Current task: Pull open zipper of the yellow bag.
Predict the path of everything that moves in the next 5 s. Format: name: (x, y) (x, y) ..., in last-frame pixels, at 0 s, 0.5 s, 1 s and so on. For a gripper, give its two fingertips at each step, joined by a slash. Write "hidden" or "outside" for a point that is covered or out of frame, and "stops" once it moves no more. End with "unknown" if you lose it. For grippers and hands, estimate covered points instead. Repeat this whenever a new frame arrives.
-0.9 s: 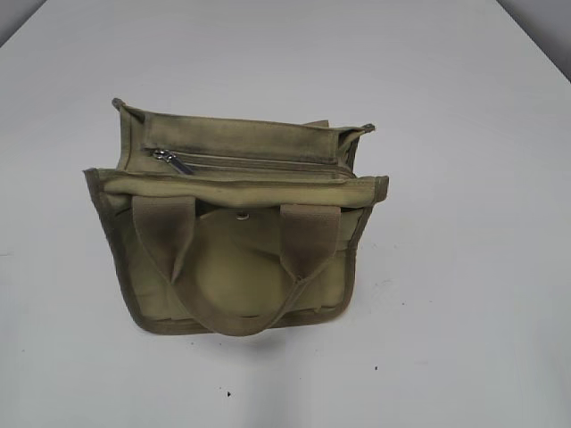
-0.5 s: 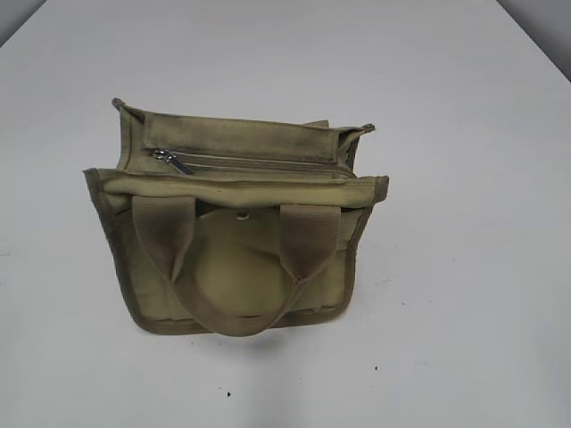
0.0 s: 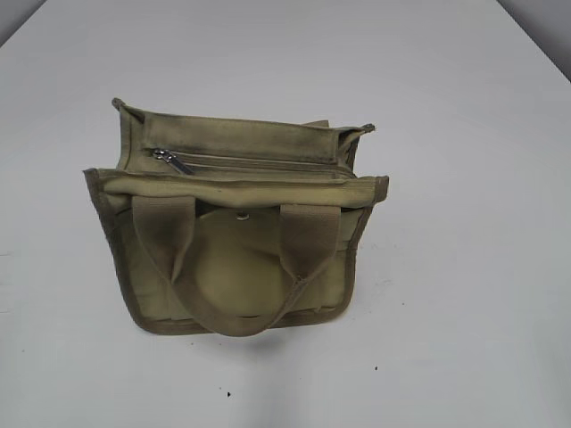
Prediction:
yellow canvas bag: (236, 218) (236, 218) (236, 218) (236, 218) (237, 219) (242, 219) (246, 220) stops
robot's left gripper: outside outside outside (129, 129)/(158, 105) (148, 144)/(180, 126) (174, 133)/(180, 129) (182, 121)/(183, 120) (187, 120)/(188, 119) (187, 124)/(188, 123) (182, 128)/(183, 128) (181, 128)/(182, 128)
robot's right gripper: outside outside outside (461, 176)/(505, 143) (360, 87)/(392, 65) (204, 99)/(237, 65) (174, 137)/(198, 106) (189, 165)/(203, 143) (195, 176)/(195, 176) (308, 182)/(308, 181) (405, 196)/(405, 196)

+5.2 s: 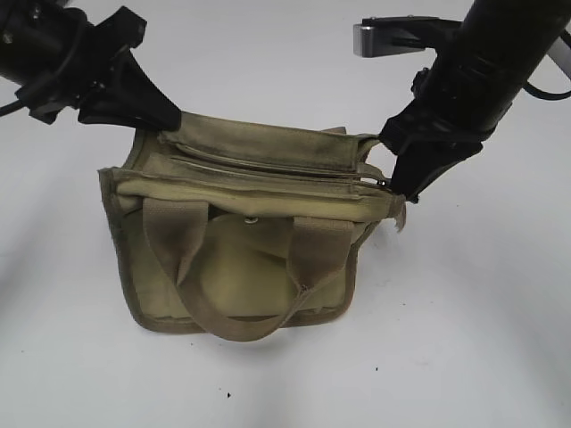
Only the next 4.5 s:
robot's left gripper: (181, 128)/(182, 128) (123, 107)/(151, 98) outside outside stops
robot's right gripper: (399, 197)/(400, 196) (438, 133)/(489, 111) outside outside stops

